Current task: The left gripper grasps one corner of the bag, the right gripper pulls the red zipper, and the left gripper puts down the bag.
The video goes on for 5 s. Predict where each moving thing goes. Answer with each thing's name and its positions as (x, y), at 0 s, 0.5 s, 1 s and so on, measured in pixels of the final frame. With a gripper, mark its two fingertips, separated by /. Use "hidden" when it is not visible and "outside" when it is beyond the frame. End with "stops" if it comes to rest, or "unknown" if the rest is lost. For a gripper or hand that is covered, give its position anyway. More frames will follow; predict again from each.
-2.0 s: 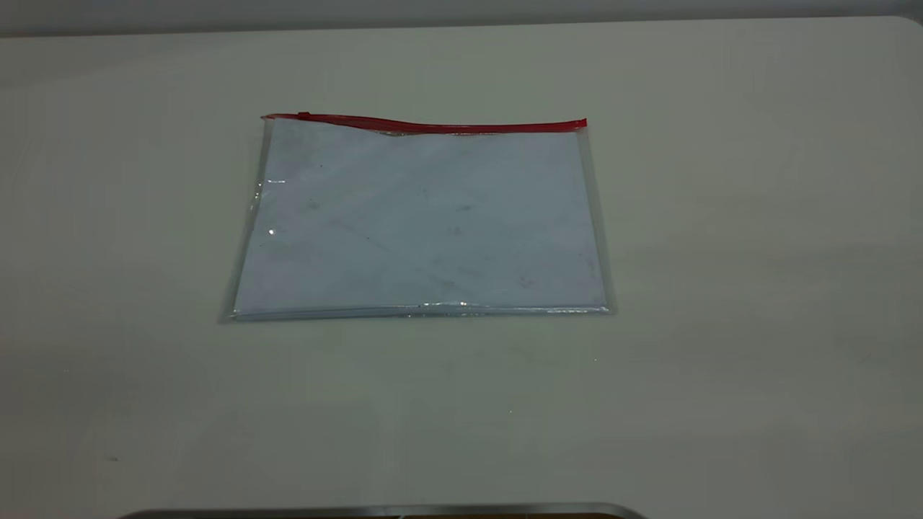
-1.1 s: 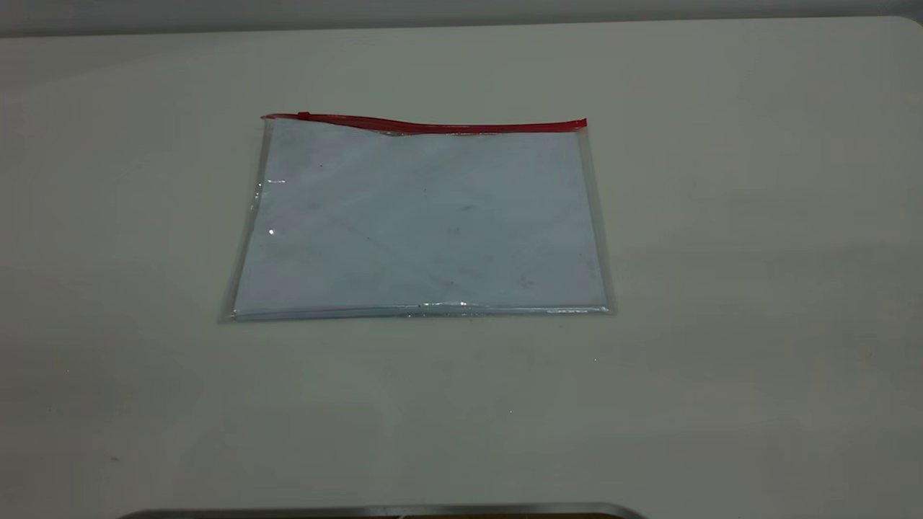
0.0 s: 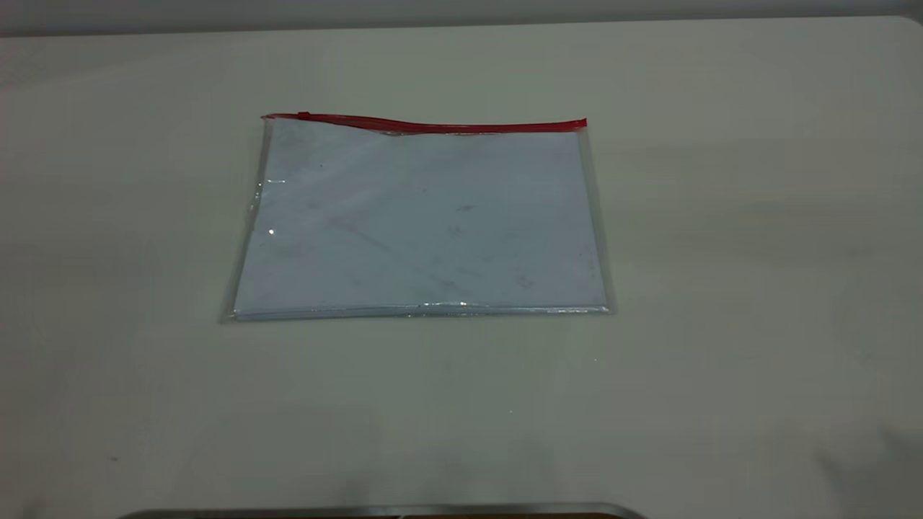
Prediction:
clear document bag with red zipper: (423, 218) (423, 218) (423, 218) (423, 218) (423, 218) (441, 223) (454, 227) (467, 232) (470, 234) stops
robot's left gripper: outside outside (92, 17)/(151, 3) (206, 108)/(251, 95) (258, 153)/(294, 137) (297, 137)/(326, 126) (315, 130)/(317, 130) (337, 130)/(338, 131) (334, 119)/(334, 120) (344, 123)/(344, 124) (348, 116)/(348, 117)
robot's right gripper: outside outside outside outside outside outside outside outside (390, 64)/(418, 57) (377, 85)/(405, 77) (380, 95)/(391, 91)

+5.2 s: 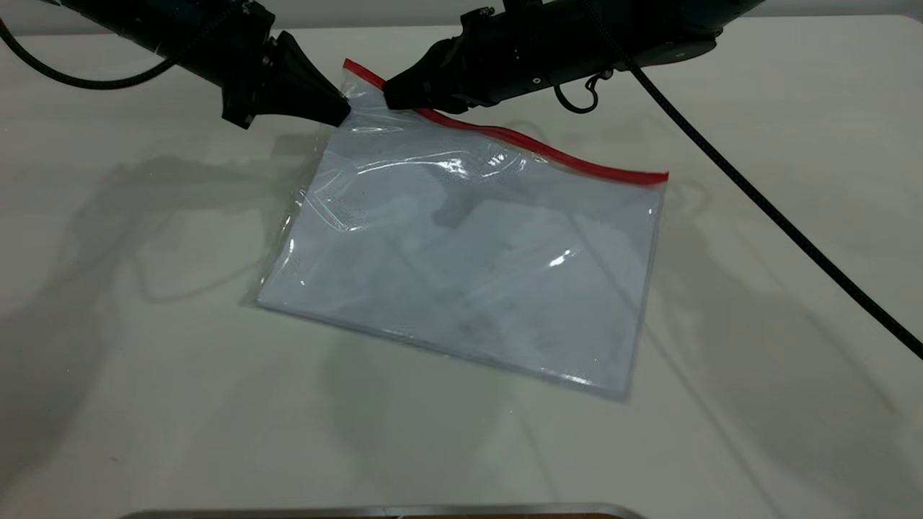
clear document bag with red zipper: (472, 241) (469, 241) (476, 249) (475, 249) (477, 248) (485, 242) (433, 214) (376, 182) (366, 153) (376, 154) (396, 219)
robot's left gripper: (348, 116)/(348, 116) (342, 88)/(342, 88) (323, 58)/(324, 58) (313, 89)/(320, 96) (365, 131)/(371, 145) (377, 116)/(378, 119) (359, 71)/(360, 73) (337, 4)/(338, 6) outside outside (335, 88)/(341, 83)
robot's right gripper: (384, 93)/(386, 92) (398, 90)/(399, 89) (411, 93)/(413, 92) (403, 88)/(405, 87) (403, 82)/(405, 81) (405, 76)/(407, 75) (420, 60)/(423, 59) (435, 67)/(437, 66) (476, 112)/(478, 110) (616, 199)/(618, 198) outside

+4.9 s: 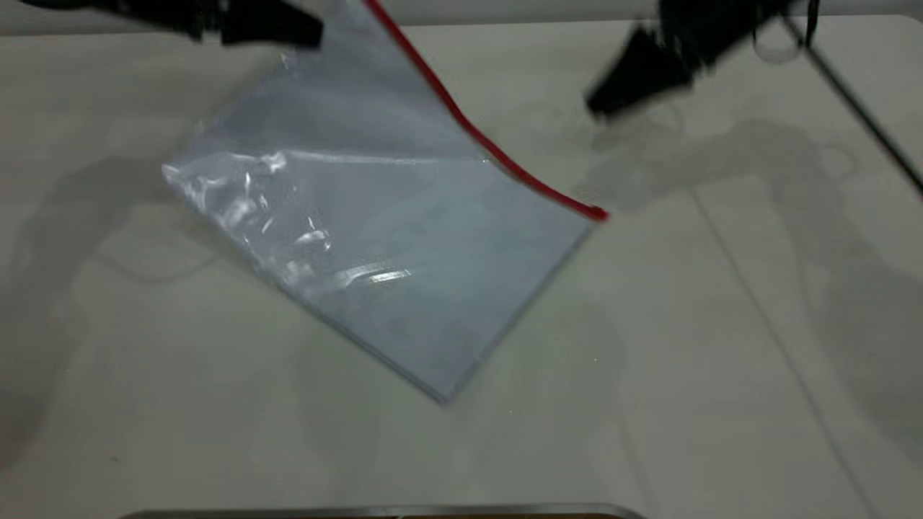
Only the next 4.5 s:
clear document bag with red zipper: (388, 205) (421, 264) stops
robot's left gripper: (324, 49)/(326, 49) (265, 14)/outside outside outside stops
robot's right gripper: (588, 89)/(599, 93) outside outside stops

